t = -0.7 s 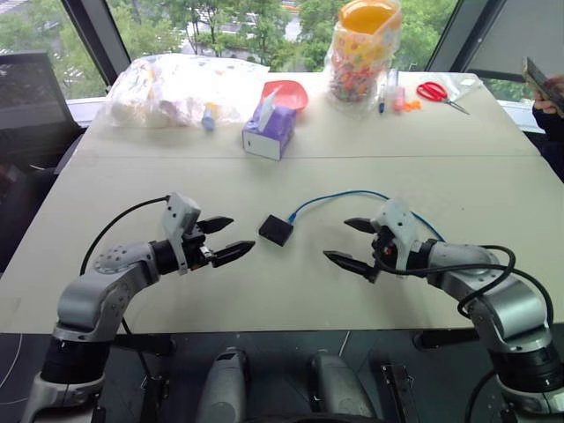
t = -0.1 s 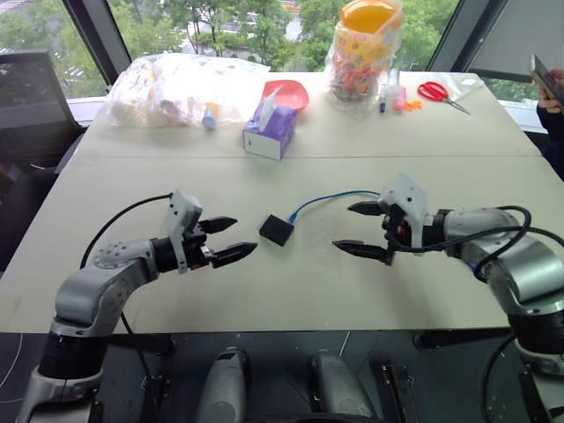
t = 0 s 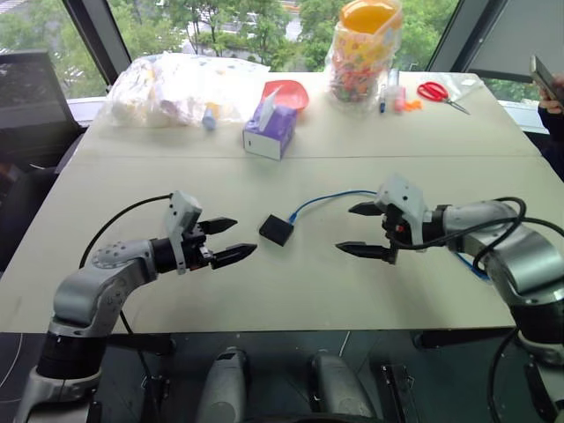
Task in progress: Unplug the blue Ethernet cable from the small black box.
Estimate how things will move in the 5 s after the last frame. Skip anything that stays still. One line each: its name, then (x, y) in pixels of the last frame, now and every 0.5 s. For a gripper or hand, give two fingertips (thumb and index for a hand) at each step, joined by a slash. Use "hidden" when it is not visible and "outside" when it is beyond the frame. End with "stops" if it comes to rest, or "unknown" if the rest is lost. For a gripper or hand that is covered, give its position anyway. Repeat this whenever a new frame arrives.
small black box: (276, 230) (273, 229) (270, 227) (266, 225) (268, 193) (269, 170) (267, 177) (263, 189) (266, 199) (259, 195) (255, 192)
blue Ethernet cable: (401, 207) (397, 206) (393, 205) (390, 204) (390, 204) (389, 204) (388, 205) (386, 208) (392, 216) (389, 220) (386, 222)
left gripper: (238, 221)/(258, 245) (230, 219)/(253, 243) (223, 217)/(247, 241) (219, 212)/(244, 236) (242, 189)/(266, 212) (263, 171)/(282, 191) (271, 174)/(275, 182) (268, 184)/(270, 193) (268, 192)/(269, 206) (261, 187)/(262, 203) (258, 185)/(260, 200)
right gripper: (348, 210)/(335, 245) (323, 211)/(319, 238) (298, 212)/(304, 232) (280, 214)/(289, 224) (286, 186)/(289, 194) (289, 165)/(288, 172) (287, 168)/(285, 181) (281, 169)/(278, 198) (275, 181)/(271, 216) (277, 188)/(273, 212) (277, 194)/(274, 211)
human hand on the left: (543, 92)/(558, 105) (534, 91)/(550, 104) (525, 90)/(541, 102) (517, 90)/(534, 101) (530, 93)/(545, 104) (540, 96)/(554, 106) stops
human hand on the right: (553, 78)/(541, 81) (543, 78)/(532, 82) (533, 78)/(523, 84) (526, 77)/(516, 85) (537, 79)/(523, 86) (545, 80)/(530, 87) stops

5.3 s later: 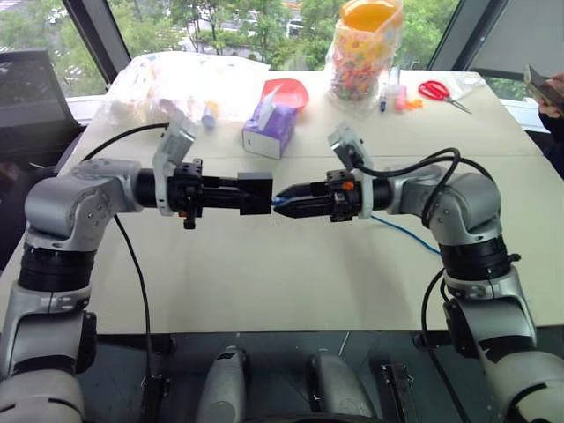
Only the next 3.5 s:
small black box: (255, 193) (254, 196) (255, 195) (255, 197) (251, 201) (288, 209) (285, 200) (286, 204)
blue Ethernet cable: (386, 222) (385, 224) (385, 224) (391, 224) (418, 214) stops
left gripper: (258, 185)/(260, 200) (257, 188)/(259, 203) (257, 187)/(259, 202) (257, 189)/(259, 204) (254, 194)/(255, 209) (289, 204)/(293, 212) (285, 197)/(291, 206) (275, 200)/(287, 214)
right gripper: (276, 196)/(273, 210) (274, 200)/(273, 209) (276, 198)/(272, 217) (284, 197)/(280, 206) (312, 175)/(312, 180) (306, 170)/(306, 174) (339, 174)/(335, 177) (356, 210)/(332, 231)

